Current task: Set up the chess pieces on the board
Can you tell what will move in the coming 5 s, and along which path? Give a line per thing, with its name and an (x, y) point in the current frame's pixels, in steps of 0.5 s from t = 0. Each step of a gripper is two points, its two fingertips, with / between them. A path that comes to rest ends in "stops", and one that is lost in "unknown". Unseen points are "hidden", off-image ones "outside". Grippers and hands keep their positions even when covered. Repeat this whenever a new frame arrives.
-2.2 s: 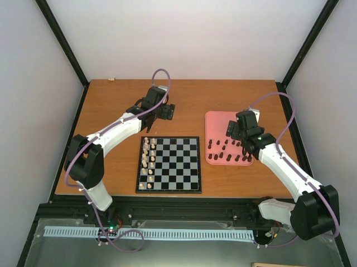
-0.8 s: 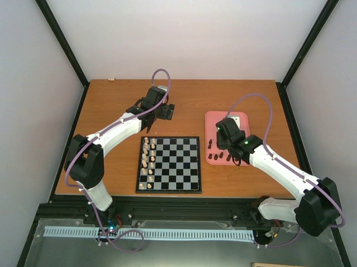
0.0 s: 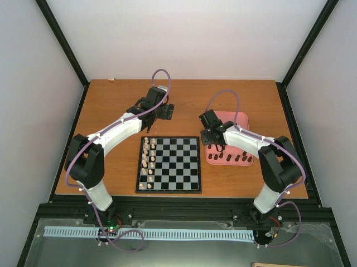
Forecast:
robot's left gripper: (150, 103)/(169, 108) (149, 103)/(169, 109) (149, 103)/(169, 108) (149, 102)/(169, 108) (149, 102)/(169, 108) (149, 102)/(169, 108) (149, 102)/(169, 108) (149, 102)/(168, 108) (144, 102)/(164, 105) (140, 103)/(160, 104) (140, 103)/(160, 104)
robot's right gripper: (207, 138)/(214, 136) (209, 139)/(214, 138) (210, 138)/(212, 138) (211, 136)/(211, 136) (209, 136)/(214, 135) (210, 139)/(214, 139) (211, 139)/(213, 139) (201, 127)/(202, 127) (186, 135)/(187, 135) (185, 139)/(186, 138) (185, 139)/(187, 139)

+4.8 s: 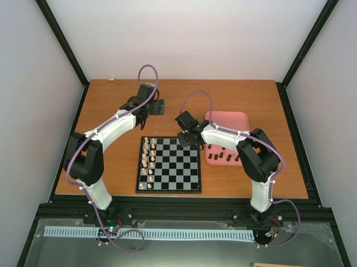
robot's right gripper: (185, 139)/(187, 139) (184, 138)/(186, 138) (184, 138)/(188, 137) (184, 136)/(193, 133) (207, 141)/(216, 139) (206, 145)/(215, 143) (208, 146)/(214, 145) (209, 147)/(212, 147) (209, 142)/(212, 142) (192, 141)/(194, 140) (187, 145)/(189, 145)

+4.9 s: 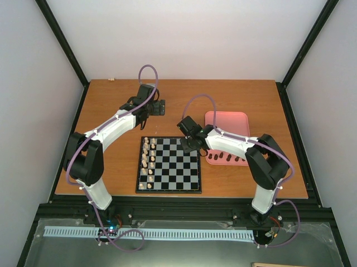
robot's right gripper: (188, 145)/(190, 144) (186, 148)/(188, 147) (184, 147)/(186, 147) (185, 147)/(187, 146) (185, 148)/(188, 147) (183, 148)/(190, 145) (206, 134)/(217, 132) (216, 141)/(224, 140) (216, 144)/(221, 143) (218, 143)/(220, 143) (211, 135)/(212, 134)

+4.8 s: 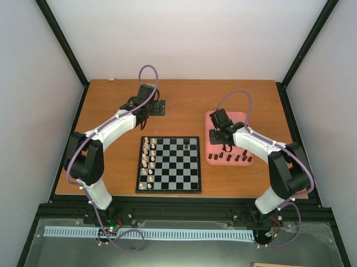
robot's right gripper: (217, 137)/(219, 137) (193, 144)/(194, 143) (187, 154)/(188, 153) (184, 155)/(186, 154) (185, 153)/(187, 152) (186, 153)/(187, 153) (185, 153)/(187, 152) (184, 154)/(189, 152) (193, 140)/(203, 137) (220, 143)/(229, 142) (223, 143)/(231, 143)

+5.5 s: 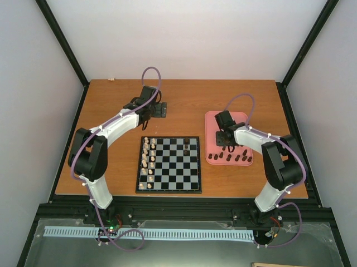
robot's right gripper: (223, 140)/(229, 140) (224, 139)/(229, 139) (226, 139)/(227, 139) (213, 130)/(214, 130) (191, 148)/(192, 147) (187, 155)/(188, 154) (186, 156)/(187, 156) (185, 155)/(186, 155) (184, 156)/(187, 155) (182, 155)/(188, 152) (208, 145)/(217, 143)

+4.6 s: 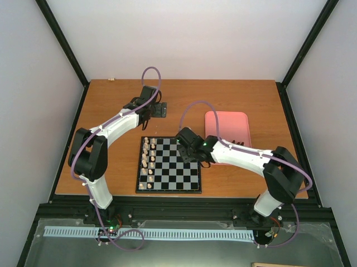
robot's right gripper: (184, 152)/(192, 149) (214, 144)/(223, 142) (222, 144)/(228, 143) (223, 145)/(227, 144) (224, 146)/(226, 146) (223, 140)/(224, 140) (198, 143)/(199, 143) (186, 158)/(188, 157) (184, 163)/(186, 162) stops

